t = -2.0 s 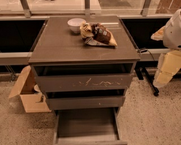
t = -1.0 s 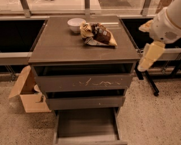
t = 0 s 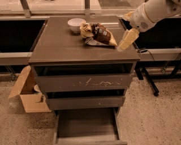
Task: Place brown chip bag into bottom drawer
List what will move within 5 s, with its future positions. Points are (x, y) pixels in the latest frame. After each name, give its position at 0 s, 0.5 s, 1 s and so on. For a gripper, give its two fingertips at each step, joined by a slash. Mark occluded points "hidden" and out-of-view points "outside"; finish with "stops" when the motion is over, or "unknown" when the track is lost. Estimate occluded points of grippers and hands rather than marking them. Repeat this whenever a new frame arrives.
brown chip bag: (98, 35) (98, 35) (98, 35) (98, 35) (98, 35) (98, 35) (97, 35) (97, 36) (97, 36) (95, 36) (87, 37)
robot gripper: (119, 50)/(122, 18) (110, 46)/(113, 16) (101, 43)/(104, 14) (99, 42)/(103, 14) (93, 42)/(99, 14) (86, 42)/(92, 15) (82, 43)/(88, 19) (81, 39)/(85, 24) (81, 35)/(85, 26) (80, 34)/(82, 27) (74, 33)/(77, 27)

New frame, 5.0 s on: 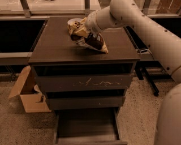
brown chip bag: (87, 37) (81, 39) (77, 39) (63, 43) (53, 51) (54, 59) (54, 62) (55, 72) (56, 84) (57, 97) (58, 111)
robot gripper: (74, 33)/(77, 27) (68, 33)/(72, 27) (65, 33)/(69, 27) (51, 37)/(55, 30) (38, 45)/(43, 37) (40, 54)/(45, 47) (42, 59)/(46, 52) (48, 79)/(51, 72) (50, 91)/(53, 84) (50, 98)/(54, 92) (51, 106)/(54, 100)

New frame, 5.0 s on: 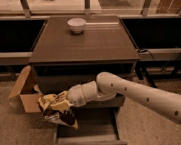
brown chip bag: (58, 111) (65, 118) (78, 129) (82, 131) (87, 130) (93, 127) (98, 124) (100, 123) (101, 123) (100, 125) (99, 128)
robot gripper: (51, 106)/(54, 100) (58, 113)/(61, 108) (72, 124)/(75, 119) (77, 126)/(80, 121) (82, 125)/(85, 121) (87, 123)/(89, 118) (93, 119)/(95, 115) (96, 117)/(98, 113) (96, 117)/(99, 113) (96, 119)/(99, 114) (95, 124)/(102, 114)

